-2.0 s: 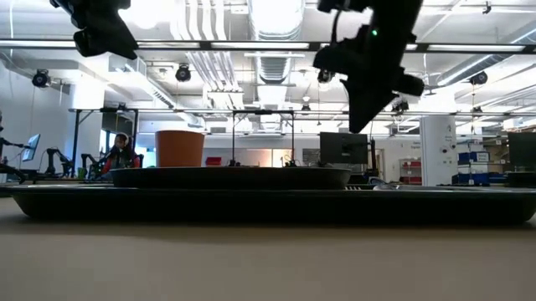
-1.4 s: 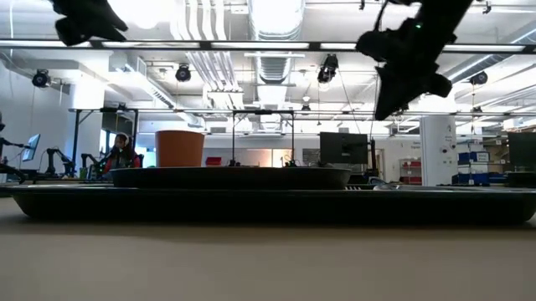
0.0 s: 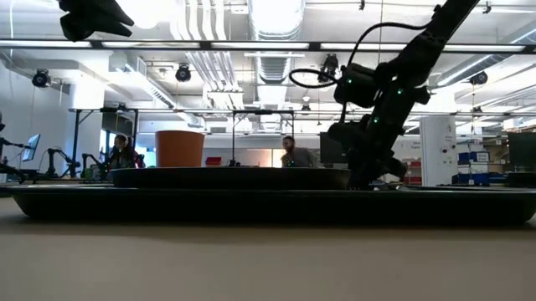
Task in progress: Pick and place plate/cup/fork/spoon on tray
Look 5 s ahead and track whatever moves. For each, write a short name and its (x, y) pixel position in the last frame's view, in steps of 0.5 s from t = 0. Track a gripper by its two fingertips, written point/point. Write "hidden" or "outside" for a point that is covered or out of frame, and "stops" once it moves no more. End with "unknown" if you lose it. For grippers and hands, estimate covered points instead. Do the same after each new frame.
left gripper: (131, 34)/(133, 23) (131, 34)/(133, 23) (131, 35)/(134, 25) (135, 35)/(138, 25) (142, 9)/(140, 7) (131, 6)/(130, 4) (149, 37)/(143, 25) (161, 56)/(156, 41) (160, 53)/(154, 39) (146, 42)/(136, 30) (139, 56)/(129, 45)
right gripper: (346, 189)/(352, 191) (349, 189)/(354, 191) (335, 154)/(340, 156) (340, 77)/(343, 80) (370, 14)/(371, 19) (405, 9)/(405, 13) (406, 36)/(406, 40) (405, 30)/(405, 34) (407, 27)/(407, 31) (412, 46)/(411, 51) (415, 66)/(415, 71)

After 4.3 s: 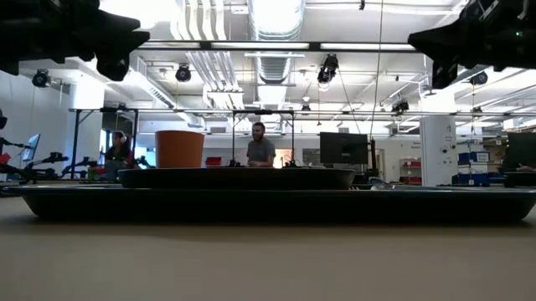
left gripper: (150, 36)/(140, 23) (140, 51)/(130, 39) (138, 65)/(127, 54) (138, 73)/(127, 63) (139, 77)/(129, 67) stops
right gripper: (409, 37)/(408, 41) (416, 60)/(415, 65) (414, 76)/(414, 81) (412, 83)/(412, 88) (412, 86)/(412, 91) (418, 79)/(418, 84) (414, 85)/(414, 90) (410, 92)/(410, 97) stops

